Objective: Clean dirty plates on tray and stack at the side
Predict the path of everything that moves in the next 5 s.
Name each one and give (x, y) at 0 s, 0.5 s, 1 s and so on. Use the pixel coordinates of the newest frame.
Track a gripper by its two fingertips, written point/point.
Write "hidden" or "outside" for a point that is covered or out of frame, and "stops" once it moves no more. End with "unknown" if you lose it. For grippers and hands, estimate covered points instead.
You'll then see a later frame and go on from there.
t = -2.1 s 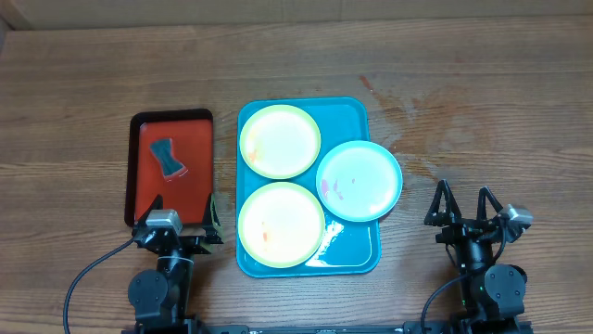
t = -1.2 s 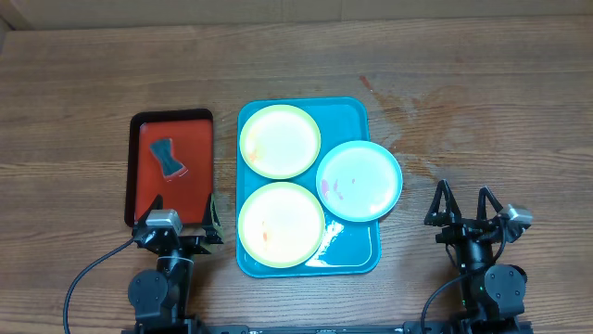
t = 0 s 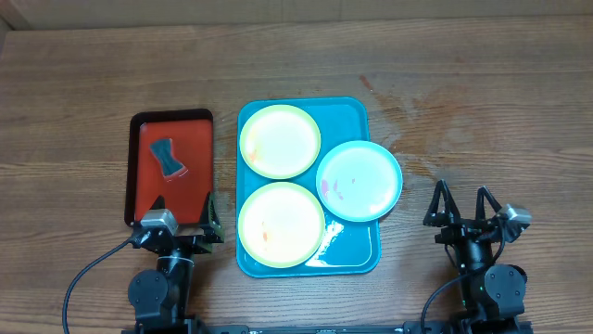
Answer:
orange and dark green sponge: (168, 159) (168, 159) (168, 159) (168, 159) (168, 159) hidden hidden hidden (174, 181) (177, 194) (181, 206)
robot's left gripper: (163, 197)/(209, 194) (172, 195)/(219, 192) (161, 210)/(202, 189) (151, 213)/(192, 190) (146, 207)/(190, 183) (152, 185)/(186, 167) (153, 168)/(180, 154) (174, 168)/(174, 168) (172, 178)/(173, 177) (168, 192)/(181, 185) (178, 202)/(178, 202)
robot's right gripper: (439, 183)/(479, 189) (427, 174)/(474, 179) (365, 198)/(396, 197) (327, 224)/(348, 217) (322, 228)/(338, 222) (326, 210)/(343, 203) (324, 214)/(342, 208) (320, 215)/(339, 210) (318, 213)/(337, 208) stops

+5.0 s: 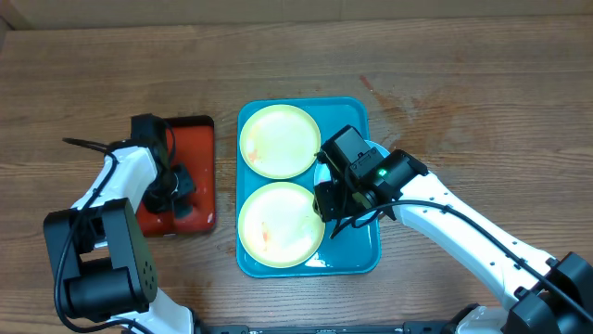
orange and dark green sponge: (181, 206) (178, 189) (192, 164) (217, 143) (247, 117) (276, 151) (253, 163) (270, 148) (297, 152) (285, 170) (251, 169)
yellow plate: (280, 141) (280, 141) (279, 141) (279, 142) (277, 146) (279, 150) (272, 157) (273, 154) (275, 153) (268, 161) (274, 154)
yellow plate: (281, 225) (281, 225) (281, 225) (281, 225) (281, 226) (282, 231) (278, 238) stops
teal tray: (309, 186) (309, 186) (309, 186) (309, 186) (309, 186) (309, 186) (303, 193) stops
robot's left gripper: (178, 202)/(178, 202) (168, 177)/(168, 177) (200, 150)/(200, 150) (211, 136)/(211, 136) (243, 114)/(243, 114) (272, 140)/(272, 140) (244, 156)/(244, 156) (276, 137)/(276, 136) (306, 145)/(306, 145) (290, 163)/(290, 163) (247, 162)/(247, 162)
robot's right gripper: (317, 210)/(335, 205) (314, 194)/(331, 193) (330, 144)/(346, 141) (316, 140)/(327, 138) (318, 142)/(318, 142) (319, 148)/(319, 148) (313, 153)/(314, 153) (314, 153)/(315, 153) (316, 151)/(317, 151) (310, 155)/(310, 155) (316, 153)/(316, 153)

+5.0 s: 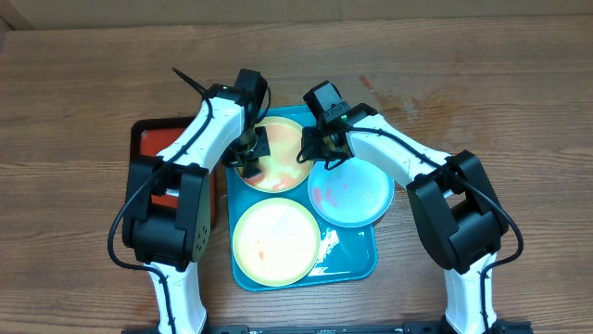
orange and dark green sponge: (251, 169) (265, 159) (260, 158) (255, 157) (250, 157) (281, 156) (293, 154) (268, 154) (270, 161) (294, 171) (278, 178)
robot's left gripper: (247, 162)/(247, 162) (269, 148)/(269, 148) (309, 161)/(309, 161) (268, 170)/(269, 170) (244, 145)/(244, 145) (293, 144)/(293, 144) (305, 144)/(305, 144) (253, 147)/(253, 147) (272, 151)/(272, 151) (303, 164)/(304, 164) (276, 177)/(276, 177)

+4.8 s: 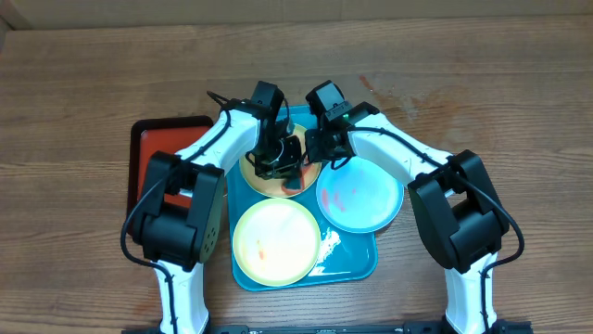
orange and dark green sponge: (294, 180) (254, 175) (227, 183) (200, 191) (183, 195) stops
yellow plate: (281, 160) (275, 158) (278, 158) (282, 158) (281, 155) (278, 144) (280, 132) (277, 126) (279, 123) (277, 122) (298, 122)
robot's left gripper: (298, 175)/(298, 175) (242, 172)/(242, 172) (234, 152)/(234, 152) (173, 188)/(182, 183) (155, 172)/(197, 152) (151, 176)/(195, 154) stops
robot's right gripper: (320, 153)/(320, 153) (315, 154)/(315, 154) (316, 158)/(320, 157) (318, 156)/(319, 156) (329, 143)/(329, 142) (313, 129)/(313, 129) (312, 112)/(312, 112) (309, 113)/(309, 113) (304, 116)/(304, 116) (302, 114)/(302, 114) (318, 107)/(318, 107)

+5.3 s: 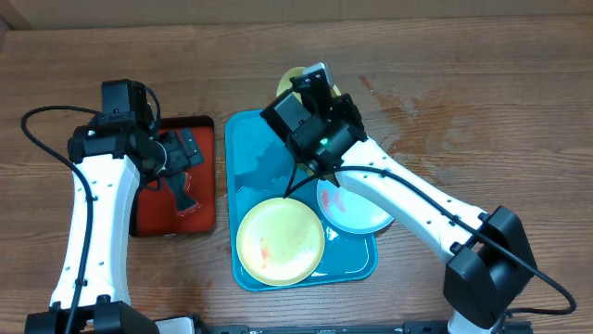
yellow plate: (310, 122) (395, 109) (481, 111) (448, 152) stops
light blue plate: (359, 192) (359, 192) (359, 192) (359, 192) (359, 192) (359, 192) (352, 144) (310, 144) (310, 155) stops
robot's left gripper: (151, 176)/(195, 155) (151, 176)/(195, 155) (151, 176)/(195, 155) (151, 176)/(195, 155) (151, 176)/(195, 155) (151, 176)/(195, 155) (151, 176)/(195, 155) (153, 174)/(196, 152) (149, 178)/(182, 160) (181, 189)/(182, 189) (171, 168)/(171, 168)
robot's right gripper: (346, 107)/(346, 107) (410, 92)/(410, 92) (518, 169)/(518, 169) (452, 164)/(467, 173) (404, 169)/(427, 174) (398, 185)/(408, 187) (395, 152)/(395, 152) (349, 154)/(352, 154) (350, 137)/(366, 136) (350, 148)/(367, 147) (374, 131)/(398, 135)

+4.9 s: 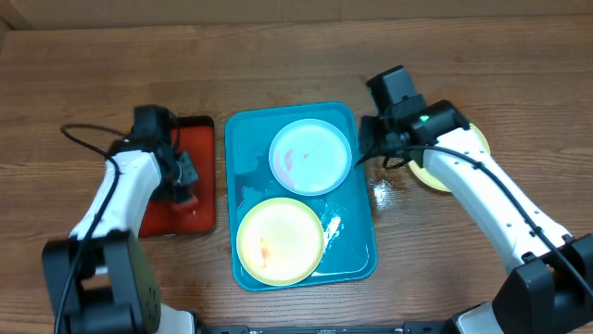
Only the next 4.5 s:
orange and dark green sponge: (183, 194) (170, 176) (177, 168) (227, 142) (272, 143) (282, 168) (283, 163) (309, 152) (305, 159) (271, 161)
light blue plate: (310, 157) (310, 157) (310, 157) (305, 161) (301, 164) (296, 165) stops
robot's left gripper: (178, 182)/(178, 182) (165, 165)/(165, 164) (174, 154)/(174, 154) (203, 141)/(203, 141) (296, 136)/(296, 136) (271, 161)/(271, 161) (274, 146)/(274, 146) (324, 151)/(324, 151) (302, 150)/(302, 150) (270, 150)/(270, 150)
robot's right gripper: (366, 139)/(386, 141) (365, 136)/(389, 137) (341, 153)/(359, 151) (346, 159)/(346, 159) (341, 163)/(341, 163) (336, 165)/(337, 165) stops

